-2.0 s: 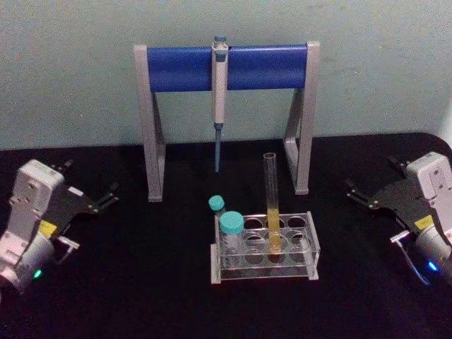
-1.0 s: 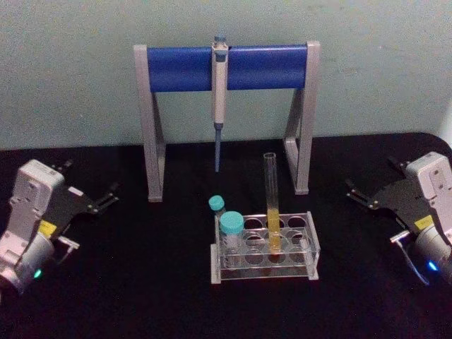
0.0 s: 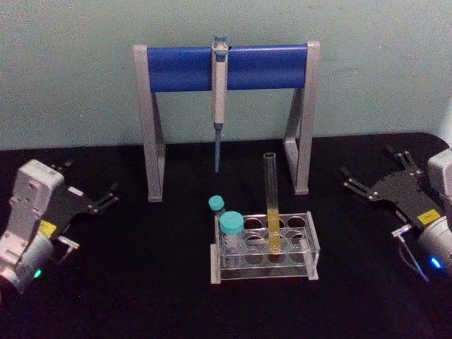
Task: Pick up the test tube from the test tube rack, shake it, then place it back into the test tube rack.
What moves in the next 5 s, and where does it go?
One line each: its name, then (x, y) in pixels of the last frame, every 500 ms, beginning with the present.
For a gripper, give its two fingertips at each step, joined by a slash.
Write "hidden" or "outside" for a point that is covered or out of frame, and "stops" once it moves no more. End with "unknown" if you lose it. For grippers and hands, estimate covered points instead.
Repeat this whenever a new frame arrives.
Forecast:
glass test tube with yellow liquid: (273, 205) (273, 205) (273, 205) (273, 205) (273, 205) (273, 205) (273, 205) (273, 205) (274, 204) (274, 202) (273, 193)
robot's right gripper: (346, 169)/(387, 147) (313, 168)/(350, 142) (282, 179)/(314, 153) (262, 184)/(292, 158) (256, 188)/(285, 163) (257, 187)/(286, 163) (257, 187)/(286, 163) (262, 181)/(279, 167) (269, 177)/(275, 172) (269, 177)/(276, 172) (266, 170)/(273, 164)

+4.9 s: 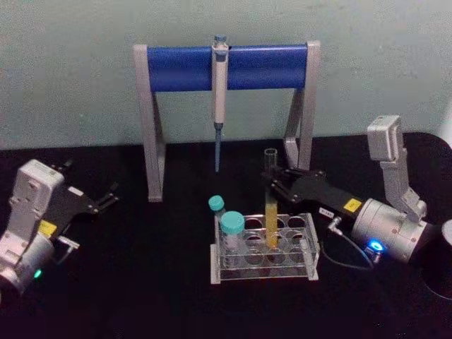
glass test tube with yellow liquid: (271, 198) (282, 170) (288, 153) (299, 150) (320, 168) (327, 158) (305, 155) (309, 167) (317, 157) (302, 154) (309, 161)
robot's right gripper: (266, 173)/(272, 168) (278, 144)/(285, 138) (301, 120)/(310, 114) (281, 125)/(288, 118) (302, 158)/(308, 150) (331, 128)/(339, 121) (299, 124)/(306, 118) (304, 150)/(310, 143) (318, 129)/(326, 122) (295, 127)/(303, 120) (304, 142)/(310, 135)

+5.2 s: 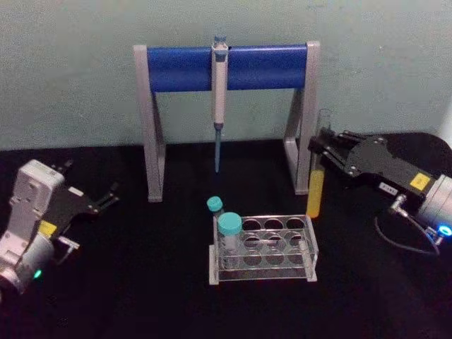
glass test tube with yellow liquid: (319, 164) (318, 161) (317, 157) (316, 154) (298, 159) (288, 167) (281, 177) (275, 186) (274, 190) (271, 196) (271, 200)
robot's right gripper: (317, 137)/(324, 130) (311, 123)/(319, 116) (302, 132)/(309, 125) (313, 129)/(321, 122) (297, 132)/(305, 126) (278, 146)/(284, 139) (272, 155)/(278, 148) (270, 159)/(277, 153) (268, 165)/(275, 159) (265, 172)/(271, 166) (265, 176)/(271, 169)

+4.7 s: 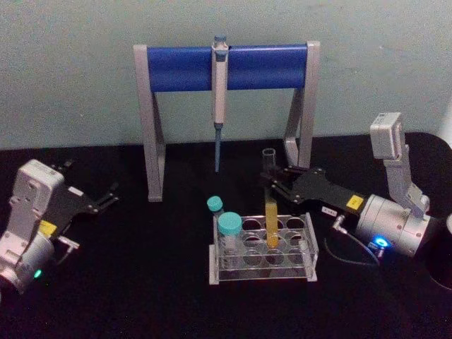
robot's right gripper: (265, 174)/(271, 167) (264, 177)/(271, 171) (263, 181)/(269, 175) (263, 183)/(269, 176) (265, 182)/(271, 176) (264, 182)/(270, 176) (257, 188)/(274, 170) (254, 193)/(279, 166) (272, 146)/(305, 118) (314, 149)/(355, 132) (316, 183)/(355, 169)

